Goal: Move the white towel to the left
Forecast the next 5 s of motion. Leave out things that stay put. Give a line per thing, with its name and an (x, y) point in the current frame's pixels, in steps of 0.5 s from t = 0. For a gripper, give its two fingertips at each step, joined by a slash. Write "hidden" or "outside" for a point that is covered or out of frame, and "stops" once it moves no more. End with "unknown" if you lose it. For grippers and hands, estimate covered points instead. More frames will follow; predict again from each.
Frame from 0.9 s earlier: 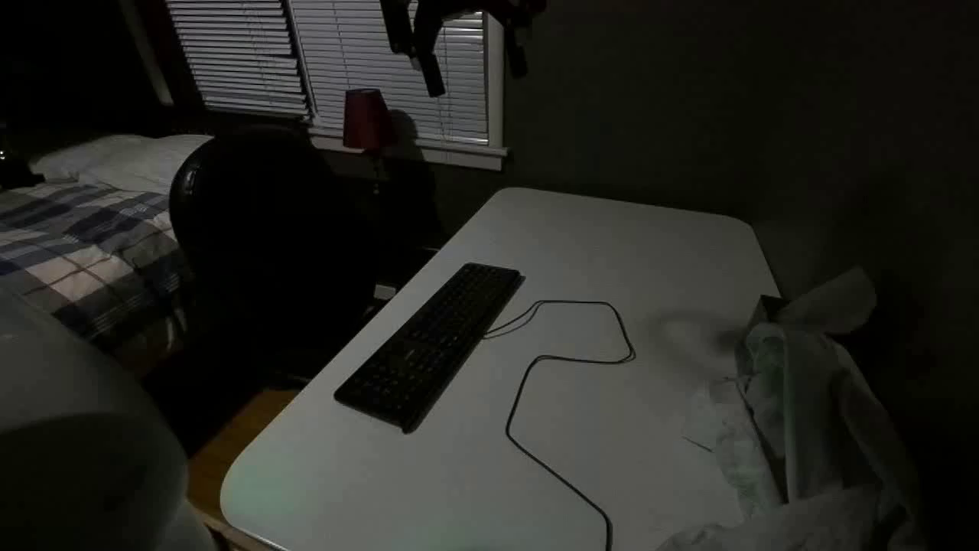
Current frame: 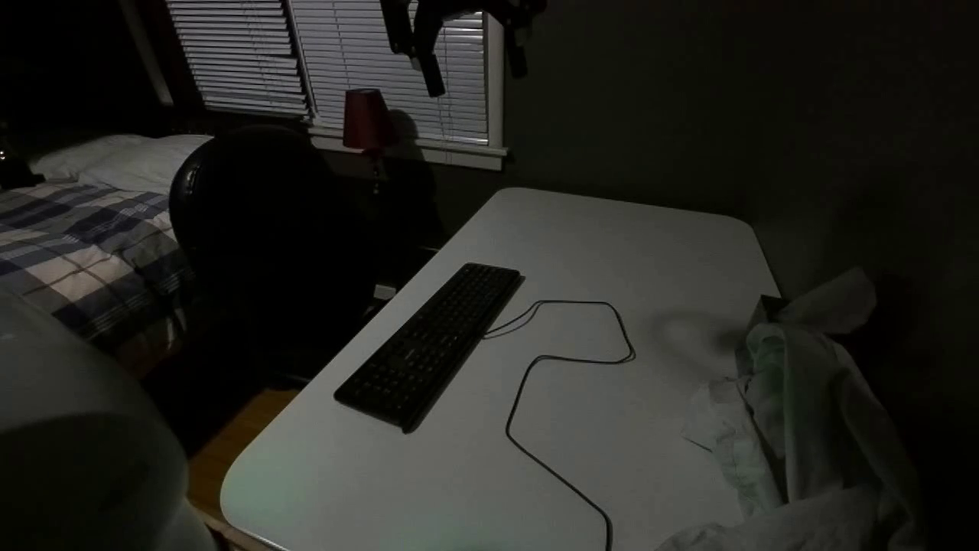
white towel: (798, 456) (798, 456) (798, 456) (798, 456) (799, 456) (802, 454) (803, 452) (789, 445) (776, 438) (622, 359) (544, 286)
gripper: (521, 78)/(444, 97) (530, 81)/(455, 100) (637, 137)/(565, 157) (696, 237)/(626, 239) (767, 290)/(691, 288) (837, 307)/(753, 316) (867, 345)/(818, 356) (829, 365)/(827, 365) (796, 339)/(794, 339) (652, 219)/(650, 219) (546, 155)/(545, 155)

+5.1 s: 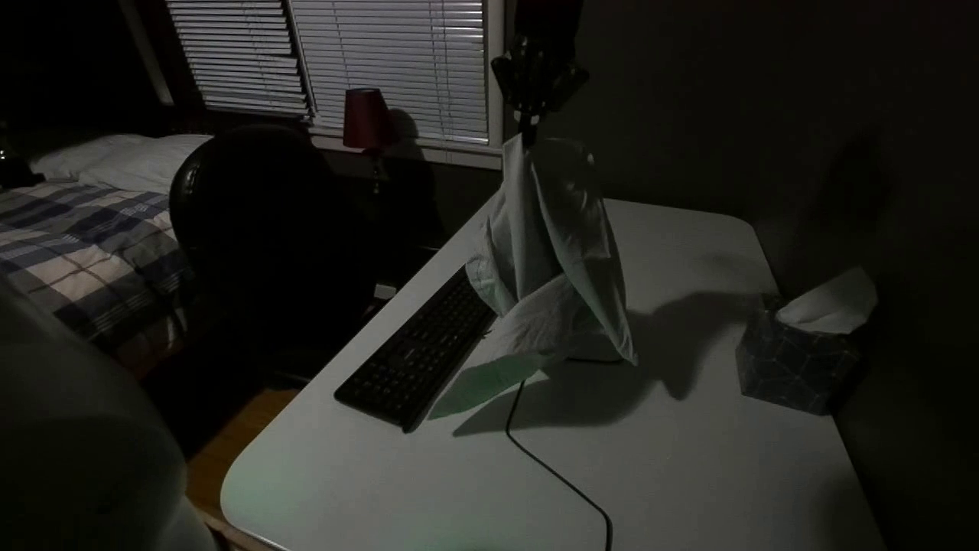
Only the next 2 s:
white towel: (540, 271) (455, 249) (457, 258) (461, 275) (453, 288)
gripper: (529, 148)/(528, 148) (460, 139)/(459, 139) (463, 155)/(462, 154) (489, 176)/(476, 168) (546, 160)/(509, 149)

